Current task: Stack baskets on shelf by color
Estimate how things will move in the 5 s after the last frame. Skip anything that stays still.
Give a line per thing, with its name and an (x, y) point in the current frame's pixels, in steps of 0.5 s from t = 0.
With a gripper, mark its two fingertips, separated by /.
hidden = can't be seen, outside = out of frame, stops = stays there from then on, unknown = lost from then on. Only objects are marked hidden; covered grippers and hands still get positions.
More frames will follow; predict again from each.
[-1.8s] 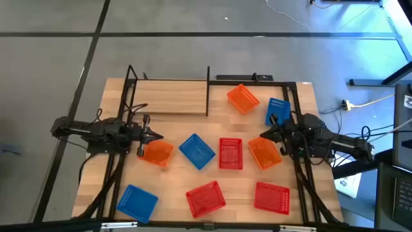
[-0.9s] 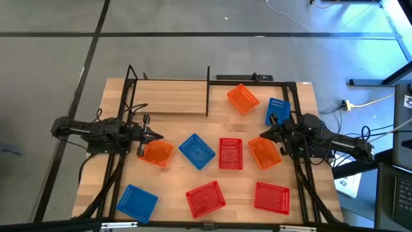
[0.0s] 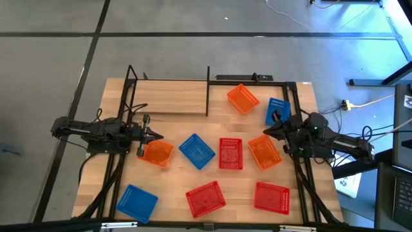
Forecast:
red plastic basket: (230, 153) (230, 153) (230, 153) (230, 153) (230, 153) (230, 153) (230, 154) (230, 155) (227, 148) (217, 127) (208, 108)
robot's left gripper: (163, 138)/(163, 138) (163, 137)/(163, 137) (164, 135)/(164, 135) (158, 128)/(158, 128) (165, 130)/(165, 130) (165, 130)/(165, 130) (165, 130)/(165, 130) (166, 130)/(166, 130) (166, 122)/(166, 125) (170, 123)/(170, 126) (186, 114)/(187, 118)
robot's right gripper: (264, 132)/(264, 132) (264, 123)/(264, 123) (252, 124)/(252, 124) (245, 127)/(245, 125) (238, 134)/(238, 127) (233, 144)/(234, 137) (231, 146)/(231, 140) (230, 143)/(230, 143) (226, 138)/(226, 138) (220, 107)/(220, 107) (219, 90)/(219, 90)

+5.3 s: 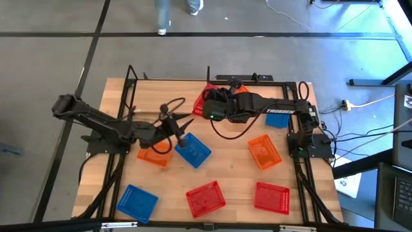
red plastic basket: (207, 102) (205, 104) (204, 104) (204, 105) (202, 104) (197, 99) (165, 81) (151, 87) (151, 93) stops
robot's left gripper: (192, 114)/(194, 118) (194, 109)/(197, 112) (195, 103)/(198, 106) (196, 101)/(196, 101) (195, 102)/(195, 102) (184, 94)/(184, 94) (154, 77)/(154, 77) (139, 93)/(139, 93) stops
robot's right gripper: (218, 90)/(218, 90) (217, 93)/(217, 93) (214, 94)/(214, 94) (214, 95)/(214, 95) (210, 99)/(212, 94) (214, 94)/(216, 88) (221, 89)/(224, 83) stops

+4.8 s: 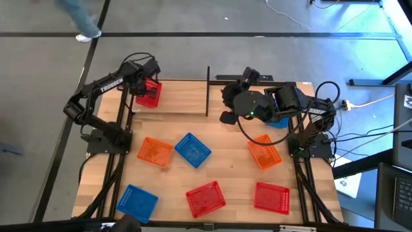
blue plastic basket: (192, 150) (192, 150) (192, 150) (192, 150) (192, 150) (192, 150) (192, 150) (192, 151) (193, 149) (192, 145) (191, 122)
robot's left gripper: (138, 94)/(138, 94) (138, 93)/(138, 94) (137, 93)/(139, 93) (150, 108)/(152, 110) (151, 127)/(151, 130) (155, 133)/(155, 136) (155, 132)/(155, 135) (152, 133)/(151, 136) stops
robot's right gripper: (221, 90)/(224, 84) (221, 91)/(224, 84) (221, 91)/(224, 84) (224, 126)/(224, 119) (209, 136)/(212, 132) (203, 146)/(206, 142) (199, 144)/(202, 141) (198, 145)/(201, 142) (197, 143)/(199, 140) (196, 139)/(197, 138) (197, 110)/(198, 110)

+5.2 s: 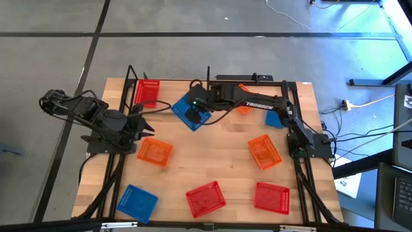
blue plastic basket: (191, 111) (186, 107) (181, 103) (178, 100) (178, 99) (177, 99) (176, 103) (174, 101) (173, 97) (172, 96) (171, 94)
robot's left gripper: (156, 132)/(156, 135) (169, 106)/(170, 108) (168, 96)/(170, 99) (169, 95)/(171, 97) (169, 90)/(171, 93) (171, 90)/(171, 90) (170, 94)/(170, 94) (167, 85)/(167, 85) (170, 84)/(170, 84) (171, 82)/(171, 82) (171, 78)/(171, 80)
robot's right gripper: (197, 103)/(197, 103) (190, 95)/(190, 95) (189, 93)/(189, 93) (189, 93)/(189, 93) (188, 93)/(188, 93) (188, 94)/(188, 93) (186, 95)/(190, 89) (199, 86)/(203, 79) stops

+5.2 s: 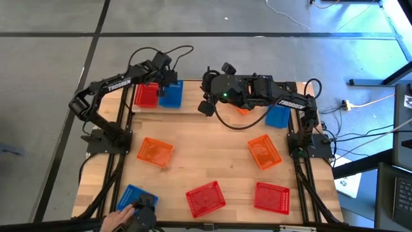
orange plastic basket: (243, 99) (243, 99) (243, 99) (243, 99) (243, 99) (243, 99) (243, 99) (242, 100) (232, 101) (222, 102) (216, 99)
robot's left gripper: (171, 78)/(171, 80) (172, 69)/(172, 71) (170, 92)/(171, 94) (170, 102)/(170, 104) (170, 101)/(170, 104) (170, 101)/(170, 104) (170, 102)/(170, 104) (170, 102)/(170, 105) (171, 102)/(171, 105) (177, 96)/(177, 100) (178, 90)/(179, 95)
robot's right gripper: (201, 87)/(205, 80) (220, 80)/(225, 75) (235, 93)/(240, 89) (234, 106)/(238, 103) (236, 107)/(240, 104) (236, 110)/(240, 107) (236, 106)/(236, 106) (245, 105)/(245, 105) (229, 110)/(229, 110) stops

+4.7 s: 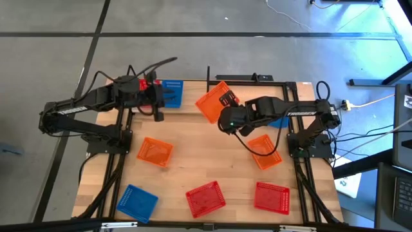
orange plastic basket: (218, 102) (216, 97) (216, 95) (216, 95) (216, 95) (216, 95) (216, 95) (216, 95) (216, 95) (215, 95) (213, 95)
robot's left gripper: (176, 92)/(177, 95) (184, 93)/(185, 97) (198, 97)/(199, 101) (199, 92)/(201, 97) (200, 87)/(202, 92) (199, 85)/(202, 89) (200, 86)/(202, 90) (200, 85)/(203, 88) (205, 89)/(206, 91) (204, 91)/(204, 91) (202, 92)/(202, 92)
robot's right gripper: (227, 111)/(227, 111) (226, 104)/(226, 104) (226, 101)/(225, 101) (225, 101)/(225, 101) (225, 101)/(225, 101) (225, 102)/(225, 102) (225, 102)/(225, 102) (225, 101)/(225, 101) (225, 102)/(225, 102) (222, 102)/(221, 101) (221, 102)/(220, 101)

